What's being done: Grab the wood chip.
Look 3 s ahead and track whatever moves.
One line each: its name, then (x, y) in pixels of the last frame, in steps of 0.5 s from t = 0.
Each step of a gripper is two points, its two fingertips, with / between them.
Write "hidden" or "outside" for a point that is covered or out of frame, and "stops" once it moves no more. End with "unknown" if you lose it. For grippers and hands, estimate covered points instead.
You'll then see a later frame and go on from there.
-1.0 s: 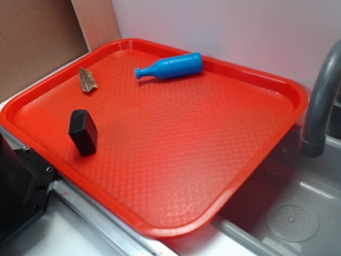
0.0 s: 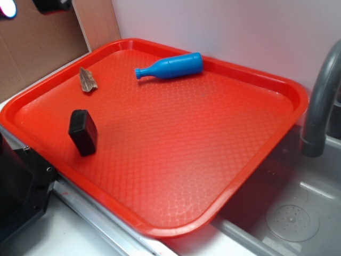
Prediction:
brown wood chip: (87, 81) (87, 81) (87, 81) (87, 80) (86, 80) (89, 64) (93, 38)
robot's right gripper: (13, 18)/(57, 11) (38, 47)/(78, 37) (59, 70)/(95, 62) (76, 86)/(107, 78) (83, 83)/(101, 78) (82, 72)/(99, 70) (99, 39)/(116, 41)

